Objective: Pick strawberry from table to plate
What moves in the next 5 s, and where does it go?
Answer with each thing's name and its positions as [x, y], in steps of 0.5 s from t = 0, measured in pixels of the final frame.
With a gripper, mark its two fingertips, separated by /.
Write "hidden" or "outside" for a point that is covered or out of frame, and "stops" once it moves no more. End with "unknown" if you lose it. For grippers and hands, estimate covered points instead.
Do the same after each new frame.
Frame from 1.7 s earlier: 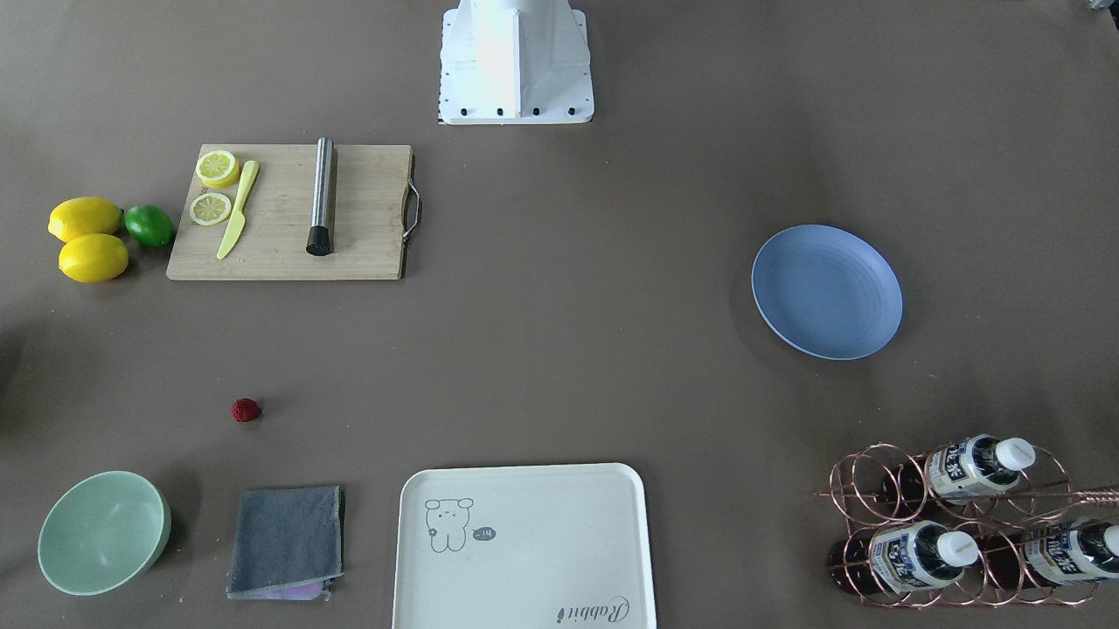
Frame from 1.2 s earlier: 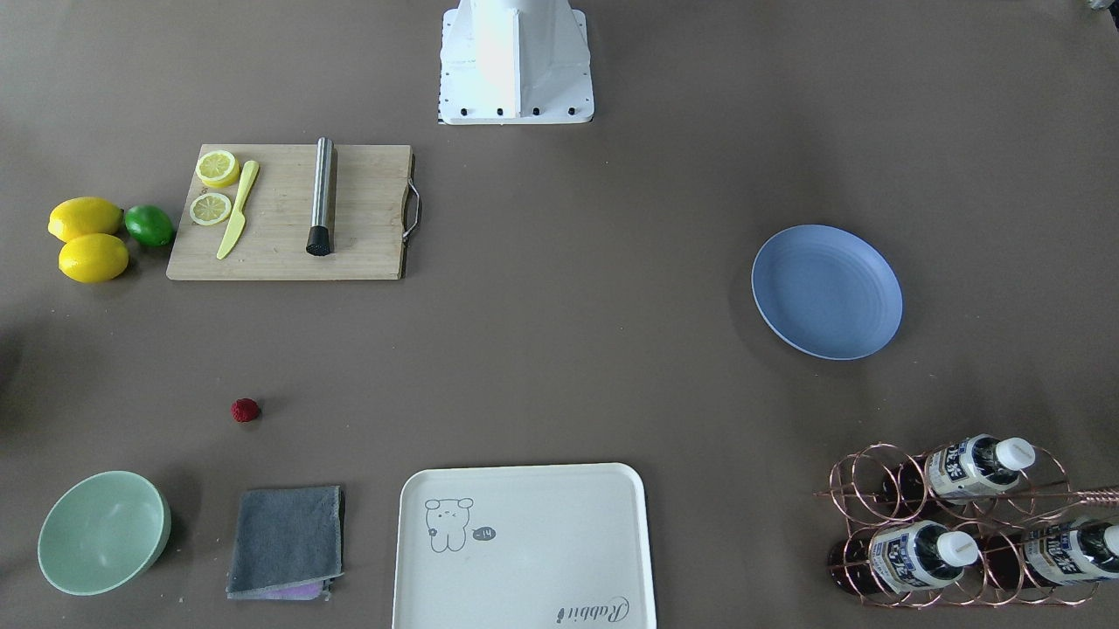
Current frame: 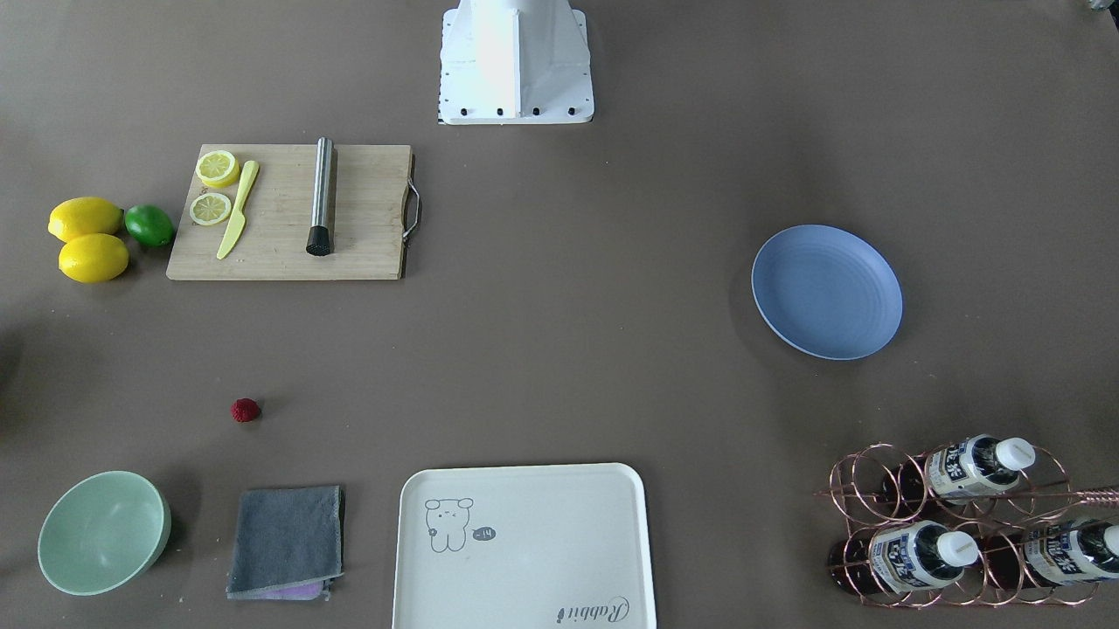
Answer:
blue plate: [827, 292] [827, 292] [827, 292] [827, 292] [827, 292] [827, 292] [827, 292] [827, 292] [819, 293] [809, 295] [802, 292]
robot's left gripper: outside outside outside outside outside outside/[1074, 219] [1014, 264]/[965, 261] [923, 299]/[881, 295] [890, 303]/[859, 299] [875, 297]/[873, 297] [874, 292]/[873, 292]

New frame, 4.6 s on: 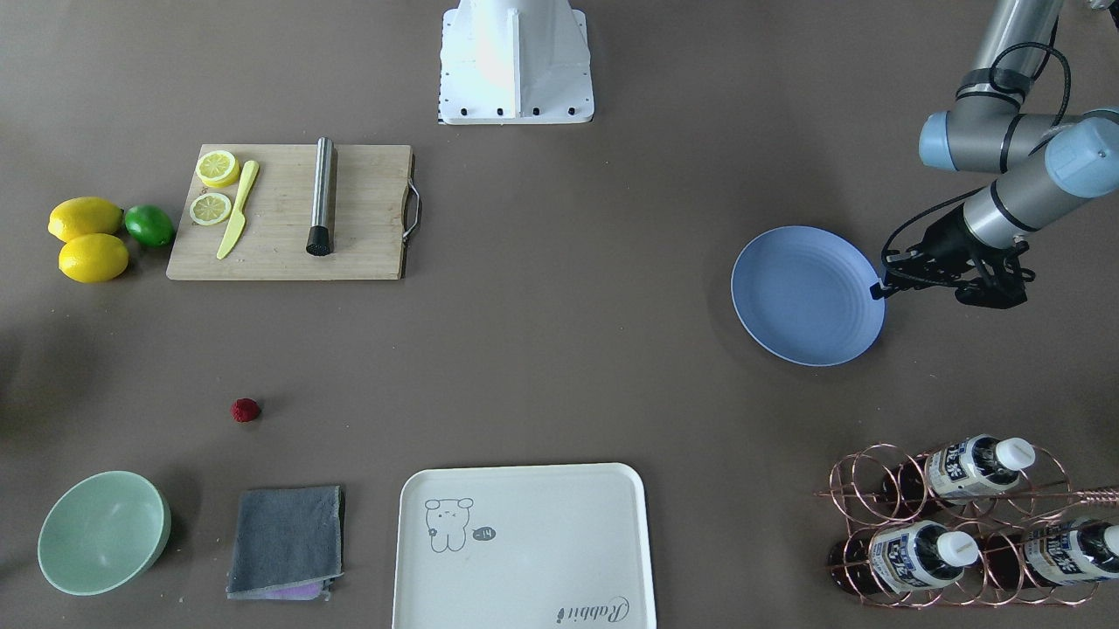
blue plate: [808, 295] [801, 292] [712, 292] [619, 291] [576, 279] [534, 267] [517, 262] stops
red strawberry: [247, 411] [247, 411] [247, 411] [247, 411] [247, 411] [247, 411] [274, 403] [318, 390] [362, 377] [446, 298] [507, 243]
robot's left gripper: [876, 296]/[874, 296] [871, 291]/[870, 291] [808, 282]/[806, 282] [690, 280]/[688, 280] [616, 261]/[614, 261] [590, 250]/[588, 250] [585, 246]/[584, 246] [593, 244]/[576, 245] [629, 241]/[586, 245] [720, 272]/[674, 273] [779, 281]/[732, 280]
robot's right gripper: outside outside [111, 280]/[39, 301] [236, 334]/[169, 351] [278, 378]/[218, 392] [279, 402]/[221, 414] [279, 404]/[235, 413] [273, 409]/[249, 414] [371, 380]/[348, 384] [493, 269]/[472, 271] [524, 246]/[505, 247]

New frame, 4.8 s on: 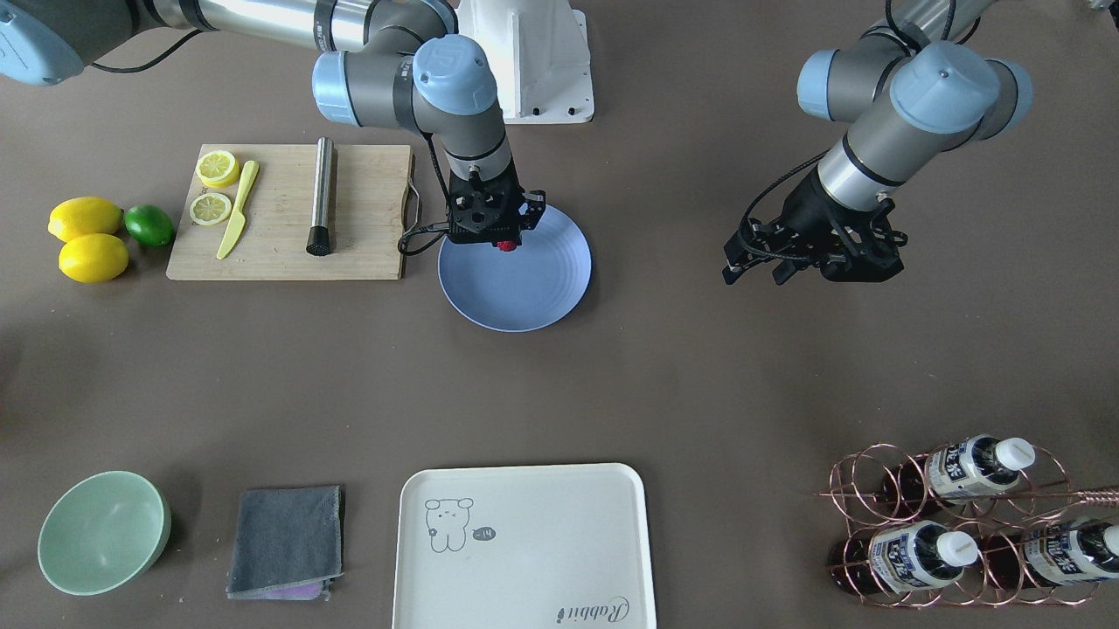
robot's left gripper: [772, 281]/[725, 281] [784, 280]/[737, 279] [822, 279]/[775, 278] [1035, 256]/[983, 249] outside outside outside outside outside outside outside
robot's right gripper: [520, 242]/[500, 243] [533, 255]/[511, 256] [521, 235]/[457, 240] [286, 260]/[207, 275] outside outside outside outside outside outside outside

